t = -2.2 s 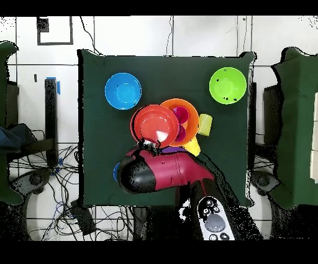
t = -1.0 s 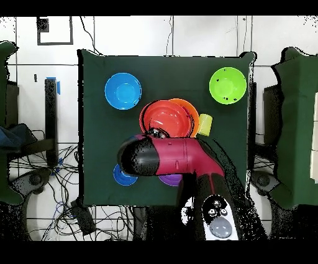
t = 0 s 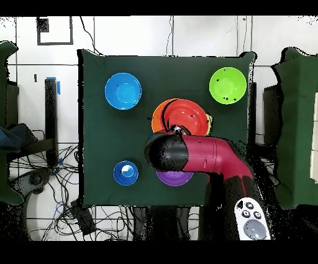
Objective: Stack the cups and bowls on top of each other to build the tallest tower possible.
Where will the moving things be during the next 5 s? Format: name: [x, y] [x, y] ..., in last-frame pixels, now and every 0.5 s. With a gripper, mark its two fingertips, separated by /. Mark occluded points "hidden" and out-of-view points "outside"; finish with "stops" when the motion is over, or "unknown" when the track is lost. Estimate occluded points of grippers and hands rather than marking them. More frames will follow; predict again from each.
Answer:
red bowl: [188, 121] [184, 122] [179, 126] [182, 125] [184, 127] [181, 126] [182, 118] [190, 109] [187, 109] [180, 114] [179, 116]
gripper: [171, 137]/[171, 137] [168, 138]/[168, 138] [166, 141]/[166, 141] [170, 140]/[170, 140] [171, 141]/[171, 141] [168, 140]/[168, 140] [167, 130]/[167, 130] [175, 123]/[175, 123] [172, 126]/[172, 126] [164, 131]/[164, 131] [163, 132]/[163, 132]

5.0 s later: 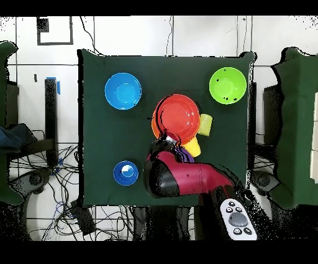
red bowl: [179, 116] [177, 116] [172, 119] [173, 120] [181, 121] [186, 120] [184, 124] [181, 125] [182, 125] [182, 125] [180, 125]
gripper: [163, 132]/[163, 132] [162, 132]/[162, 132] [160, 136]/[160, 136] [164, 139]/[164, 139] [168, 137]/[168, 137] [172, 135]/[172, 135] [170, 140]/[170, 140] stops

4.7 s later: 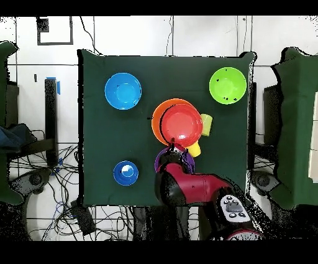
red bowl: [182, 125] [178, 125] [175, 124] [174, 124] [174, 124] [174, 124] [174, 123] [175, 122] [174, 122] [173, 123] [171, 125]
gripper: [171, 141]/[171, 141] [168, 140]/[168, 140] [164, 142]/[166, 140] [162, 146]/[167, 139] [164, 146]/[169, 139] [163, 145]/[168, 139] [165, 142]/[170, 135] [166, 139]/[171, 132] [161, 141]/[166, 134] [158, 147]/[163, 140] [155, 153]/[160, 146]

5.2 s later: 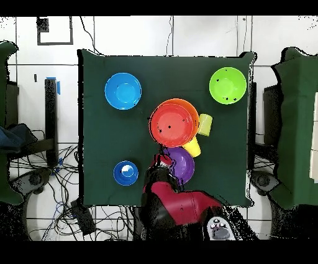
gripper: [155, 154]/[160, 147] [159, 156]/[164, 149] [160, 162]/[166, 154] [158, 171]/[164, 163] [156, 160]/[163, 151] [156, 154]/[162, 146] [161, 143]/[167, 134] [169, 132]/[175, 122] [174, 123]/[180, 112] [183, 110]/[189, 99] [207, 108]/[215, 96]

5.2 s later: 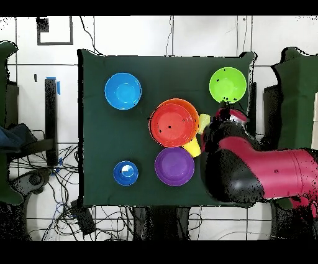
gripper: [218, 118]/[226, 108] [211, 127]/[217, 117] [206, 128]/[210, 118] [197, 127]/[199, 117] [191, 132]/[192, 123] [184, 137]/[186, 129] [180, 138]/[182, 131] [218, 137]/[224, 129] [223, 139]/[229, 131] [199, 134]/[202, 126] [212, 140]/[215, 132]

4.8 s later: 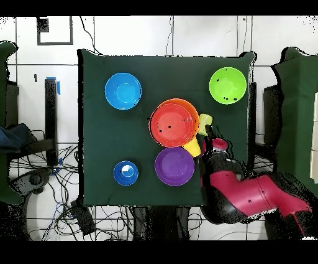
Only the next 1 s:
gripper: [206, 137]/[209, 129] [211, 143]/[214, 135] [199, 142]/[203, 135]

